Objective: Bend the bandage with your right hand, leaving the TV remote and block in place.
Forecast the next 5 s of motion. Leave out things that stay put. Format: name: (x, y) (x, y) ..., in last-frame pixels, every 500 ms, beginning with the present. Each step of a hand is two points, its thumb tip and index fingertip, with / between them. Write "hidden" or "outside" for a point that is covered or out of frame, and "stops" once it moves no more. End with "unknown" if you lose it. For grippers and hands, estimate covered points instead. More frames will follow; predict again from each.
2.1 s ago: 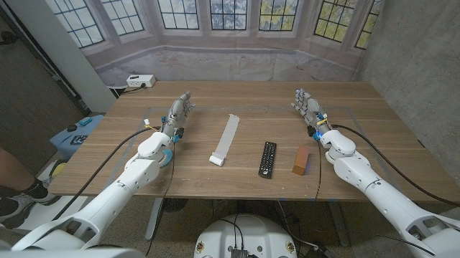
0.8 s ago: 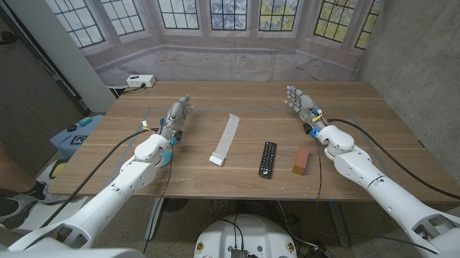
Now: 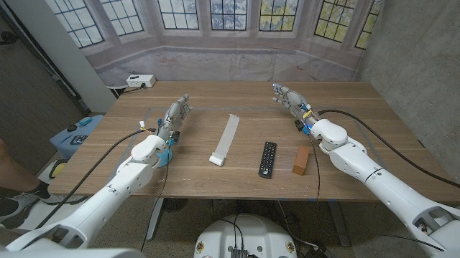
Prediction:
right robot hand: (273, 99)/(274, 85) (268, 98)/(267, 84) (264, 96)/(261, 83) (262, 95)/(256, 83) (255, 90)/(251, 83) (246, 91)/(247, 83) (241, 93)/(242, 85) (237, 96)/(240, 87) (236, 97)/(237, 88) (234, 98)/(234, 90) (232, 99)/(230, 92)

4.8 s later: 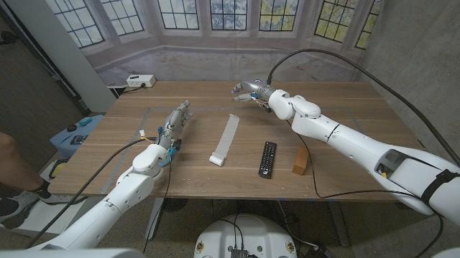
right robot hand: (233, 99)/(232, 92) (230, 100)/(227, 92) (228, 100)/(226, 94) (229, 101)/(227, 97) (230, 103)/(228, 100) (231, 106)/(229, 102) (231, 108)/(229, 105) (231, 110)/(229, 107) (232, 112)/(229, 109) stops

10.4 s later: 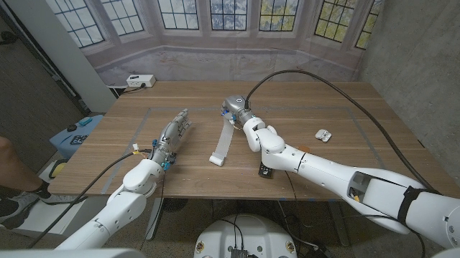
right robot hand: (224, 115)/(222, 113) (222, 116)/(221, 113) (221, 116)/(219, 113) (219, 116)/(217, 114) (217, 117)/(216, 114) (216, 117)/(215, 114) (215, 118)/(214, 115) (214, 118)/(213, 115) (213, 121)/(212, 118) (212, 124)/(211, 120) (213, 128)/(212, 124)

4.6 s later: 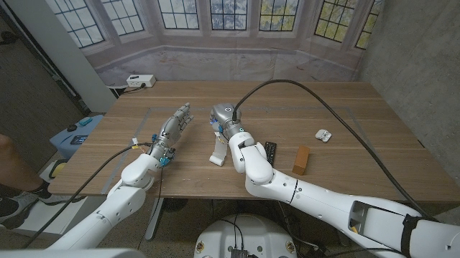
right robot hand: (212, 125)/(211, 121) (213, 128)/(212, 125) (213, 131)/(212, 128) (214, 134)/(213, 131) (214, 137)/(213, 133) (213, 139)/(213, 136) (213, 142)/(212, 139) (213, 144)/(213, 141) (212, 146)/(213, 143) (211, 148)/(213, 143) (207, 148)/(213, 142)

